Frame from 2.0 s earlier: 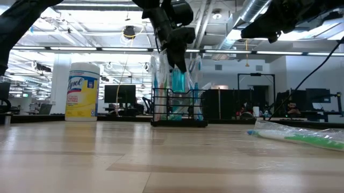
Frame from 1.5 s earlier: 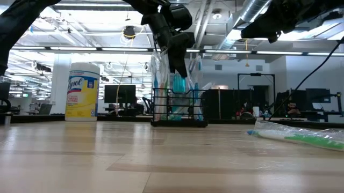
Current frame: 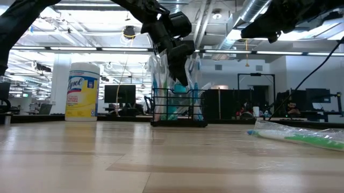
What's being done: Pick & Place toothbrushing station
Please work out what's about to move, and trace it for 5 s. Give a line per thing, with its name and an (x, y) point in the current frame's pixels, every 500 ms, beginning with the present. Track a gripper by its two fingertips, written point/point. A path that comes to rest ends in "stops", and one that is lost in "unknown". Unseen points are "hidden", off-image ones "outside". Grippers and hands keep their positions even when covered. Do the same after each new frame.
small blue mouthwash bottle: (180, 92) (181, 92) (181, 93) (179, 102) (178, 106) stops
robot's left gripper: (183, 87)/(185, 87) (184, 87)/(186, 86) (184, 87)/(186, 86) (184, 88)/(186, 86) (184, 77)/(187, 76) (178, 56)/(179, 53) (152, 41)/(151, 36) (145, 32)/(143, 25) (144, 31)/(140, 24) (152, 44)/(149, 38) (154, 52)/(150, 47)
robot's right gripper: (242, 34)/(241, 36) (242, 34)/(241, 36) (242, 34)/(241, 36) (242, 34)/(241, 36) (242, 34)/(241, 36) (242, 34)/(241, 36) (239, 40)/(239, 42) (247, 65)/(246, 68) (326, 98)/(323, 104) outside outside

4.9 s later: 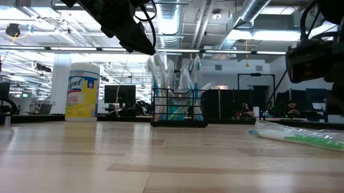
wrapped blue and white toothbrush: (300, 136) (300, 136) (298, 120) (284, 91) (263, 124) (264, 139) (265, 140) (265, 140) (266, 140) (267, 140) (248, 116)
wrapped green and white toothbrush: (305, 139) (305, 139) (305, 139) (302, 139) (299, 138) stops
robot's left gripper: (153, 53)/(150, 47) (155, 51)/(152, 45) (157, 49)/(153, 43) (160, 44)/(157, 38) (161, 18)/(154, 11) (162, 9)/(154, 0) stops
robot's right gripper: outside outside outside/(343, 140) (299, 80)/(299, 80) (236, 29)/(236, 29) (246, 37)/(246, 37) (300, 109)/(293, 117) (283, 125)/(277, 134) (287, 130)/(281, 137) (285, 146)/(281, 150) (282, 136)/(282, 136)

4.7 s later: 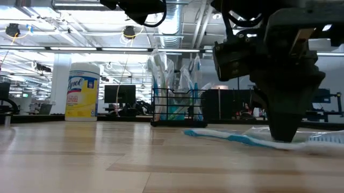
wrapped blue and white toothbrush: (267, 140) (236, 100) (204, 59) (171, 28) (158, 16) (143, 8) (134, 2) (131, 5) (127, 7) (125, 6) (123, 6)
robot's left gripper: (163, 7)/outside (163, 7)/outside (162, 5)/outside outside outside (149, 5)/(137, 6) (148, 12)/(141, 15) (142, 14)/(141, 14) (140, 17)/(139, 17) (142, 14)/(142, 14) (147, 0)/(147, 0)
robot's right gripper: (287, 153)/(286, 153) (264, 110)/(264, 110) (220, 52)/(220, 52) (185, 11)/(185, 11) (172, 11)/(172, 11) (153, 3)/(153, 3) outside outside outside outside outside

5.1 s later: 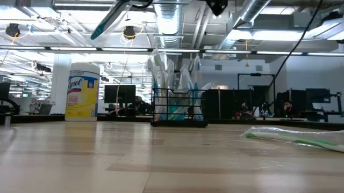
wrapped blue and white toothbrush: (123, 5) (130, 5) (137, 4) (143, 3) (144, 3) (147, 2) (153, 3) (160, 4) (170, 8) (188, 12) (195, 23)
robot's right gripper: outside outside outside outside outside outside outside outside outside outside (196, 9)/(196, 9)

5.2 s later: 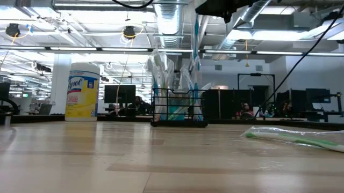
wrapped blue and white toothbrush: (196, 27) (199, 40) (201, 55) (201, 61) (199, 70) (194, 86) stops
robot's right gripper: (197, 11)/(197, 11) (198, 24)/(198, 24) (201, 42)/(201, 42) (204, 44)/(204, 44) (205, 47)/(205, 47) (197, 70)/(197, 70) (195, 69)/(196, 70) (196, 71)/(197, 74) (201, 63)/(203, 67) (210, 53)/(211, 58) (227, 50)/(224, 57)

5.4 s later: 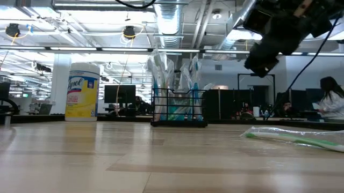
wrapped green and white toothbrush: (298, 139) (298, 139) (298, 139) (298, 139) (298, 139) (290, 132) (257, 98) (223, 65) (237, 94) (263, 138) (269, 147)
robot's left gripper: outside outside outside outside outside outside outside outside (149, 3)/outside stops
robot's right gripper: (252, 57)/(246, 66) (307, 65)/(300, 78) outside outside outside outside (315, 69)/(315, 69) (257, 25)/(257, 25) (224, 9)/(224, 9) (308, 77)/(308, 77) outside/(337, 126)

